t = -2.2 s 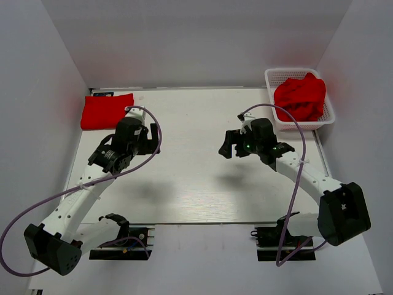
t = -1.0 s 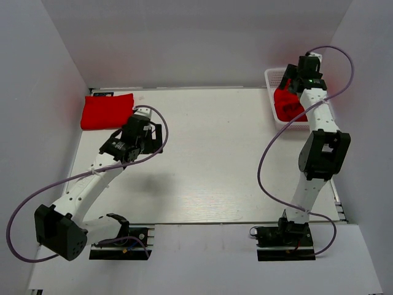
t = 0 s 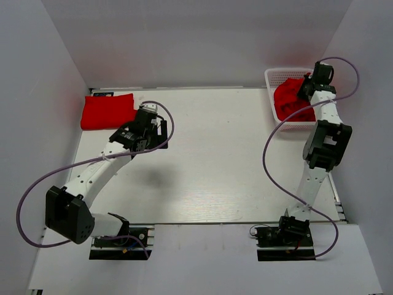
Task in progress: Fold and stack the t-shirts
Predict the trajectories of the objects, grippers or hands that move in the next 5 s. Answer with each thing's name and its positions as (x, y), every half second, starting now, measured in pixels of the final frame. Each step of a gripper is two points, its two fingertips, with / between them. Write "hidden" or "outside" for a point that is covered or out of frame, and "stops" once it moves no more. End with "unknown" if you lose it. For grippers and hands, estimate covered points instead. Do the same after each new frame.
red t-shirt: (299, 97) (296, 75) (252, 71) (208, 132) (202, 149) (204, 149) (204, 149) (204, 149) (202, 147) (190, 146) (189, 146)
robot's left gripper: (143, 143)/(164, 143) (137, 137)/(159, 136) (133, 147)/(155, 146) (130, 152)/(152, 150) (141, 162)/(161, 160) (160, 163)/(177, 164) (174, 168)/(190, 172) (187, 165)/(189, 166) (174, 144)/(174, 144) (158, 143)/(158, 143) (155, 147)/(155, 147)
robot's right gripper: (300, 95)/(300, 96) (315, 45)/(316, 45) (276, 37)/(277, 36) (210, 117)/(211, 116) (206, 136)/(221, 132) (231, 133)/(250, 132) (238, 141)/(258, 141) (240, 144)/(259, 144) (237, 153)/(256, 150) (228, 158)/(245, 155) (217, 152)/(231, 152)

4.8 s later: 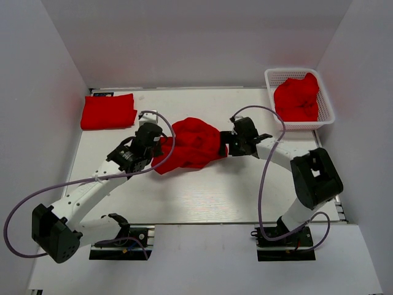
red t-shirt: (189, 146) (189, 147) (190, 127) (190, 112) (191, 130) (191, 157) (198, 178) (197, 176) (196, 176) (196, 176) (197, 170)
robot's left gripper: (156, 145)/(156, 145) (155, 148)/(155, 148) (140, 113)/(140, 113) (105, 76)/(105, 76) (55, 77)/(55, 77) (97, 62)/(97, 62) (147, 109)/(162, 109) (145, 108)/(163, 108) (157, 154)/(175, 153) (156, 163)/(174, 161) (153, 161)/(171, 158)
robot's right gripper: (219, 153)/(235, 152) (221, 151)/(221, 151) (237, 103)/(237, 103) (271, 68)/(271, 68) (309, 92)/(309, 92) (262, 85)/(262, 85) (218, 124)/(233, 120) (223, 116)/(240, 113) (236, 141)/(254, 141) (238, 144)/(254, 146) (248, 132)/(248, 132)

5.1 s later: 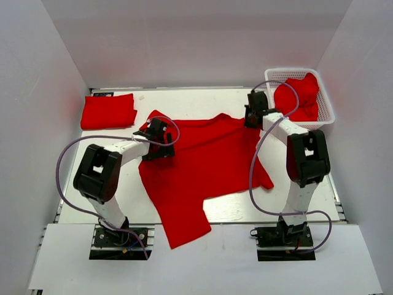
red t-shirt: (198, 168) (195, 154) (189, 143) stops
robot's left gripper: (152, 159)/(170, 156) (148, 150)/(166, 147) (145, 126)/(163, 124) (158, 154)/(175, 152) (155, 156)/(172, 153) (151, 156)/(169, 153) (148, 159)/(167, 156) (143, 189)/(162, 184) (144, 214)/(164, 208) (148, 213)/(162, 211) (158, 210)/(158, 210)
robot's right gripper: (249, 124)/(249, 124) (248, 110)/(255, 109) (237, 125)/(253, 122) (235, 147)/(251, 144) (245, 150)/(263, 149) (266, 149)/(284, 151) (263, 140)/(281, 143) (245, 153)/(261, 155) (247, 153)/(263, 155) (250, 153)/(266, 156) (251, 159)/(268, 162)

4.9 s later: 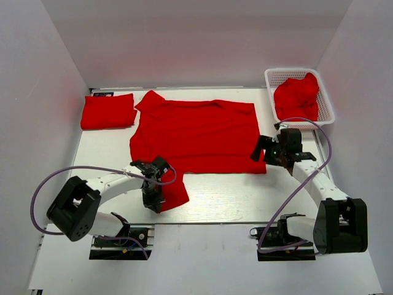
red t-shirt: (192, 143) (192, 143) (192, 143) (192, 143) (196, 149) (200, 150) (201, 146) (201, 141) (201, 137) stops
robot's left gripper: (158, 211)/(158, 211) (158, 206)/(158, 206) (158, 206)/(158, 206) (158, 206)/(158, 206) (154, 217)/(154, 217) (160, 201)/(160, 201) (167, 160)/(167, 160) (165, 132)/(165, 132) (160, 120)/(160, 120) (159, 116)/(159, 116) (151, 110)/(168, 111)
robot's right gripper: (251, 156)/(268, 159) (252, 163)/(269, 168) (256, 166)/(270, 172) (261, 170)/(261, 170) (268, 185)/(268, 185) (270, 189)/(270, 189) (268, 170)/(268, 170) (269, 157)/(269, 157) (269, 147)/(269, 147) (269, 139)/(269, 139) (260, 130)/(277, 134)

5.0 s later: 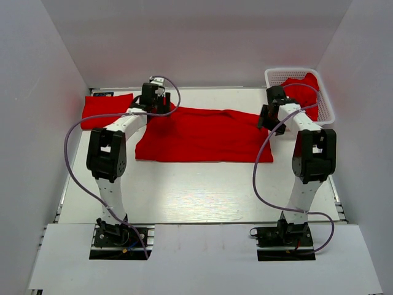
red t-shirt: (201, 135) (201, 135) (201, 136) (201, 154) (201, 162) (201, 162) (201, 162) (201, 161) (201, 159) (201, 158) (199, 155)
robot's left gripper: (152, 110)/(168, 111) (150, 111)/(168, 110) (153, 150)/(170, 147) (146, 179)/(163, 174) (138, 139)/(157, 133) (141, 122)/(158, 119) (145, 127)/(158, 126) (155, 123)/(155, 123) (158, 121)/(158, 121) (159, 117)/(159, 117) (158, 110)/(158, 110)
robot's right gripper: (261, 131)/(276, 135) (250, 133)/(267, 137) (241, 150)/(257, 154) (246, 170)/(262, 176) (251, 155)/(268, 160) (249, 152)/(266, 157) (248, 152)/(265, 157) (249, 148)/(266, 153) (250, 144)/(267, 148) (248, 144)/(263, 148) (256, 141)/(256, 141)

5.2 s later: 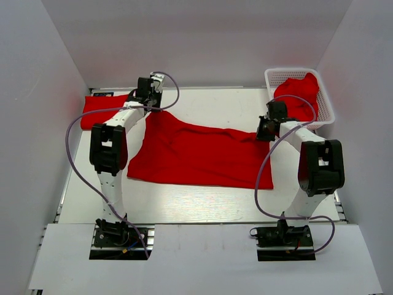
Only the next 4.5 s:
red t-shirt: (198, 154) (198, 153) (199, 153) (200, 156) (200, 161) (200, 167) (201, 168) (201, 168) (198, 168) (196, 167)
robot's left gripper: (158, 107)/(158, 107) (159, 109)/(159, 109) (155, 111)/(155, 111) (150, 112)/(150, 112) (144, 143)/(144, 143) (144, 168)/(144, 168) (138, 175)/(150, 170) (135, 145)/(153, 138) (148, 156)/(154, 154) (138, 152)/(144, 150)
robot's right gripper: (257, 139)/(257, 139) (260, 131)/(260, 131) (265, 132)/(265, 132) (269, 134)/(269, 134) (269, 143)/(269, 143) (269, 154)/(269, 154) (266, 168)/(269, 170) (260, 150)/(278, 156) (242, 154)/(257, 158) (243, 159)/(258, 165)

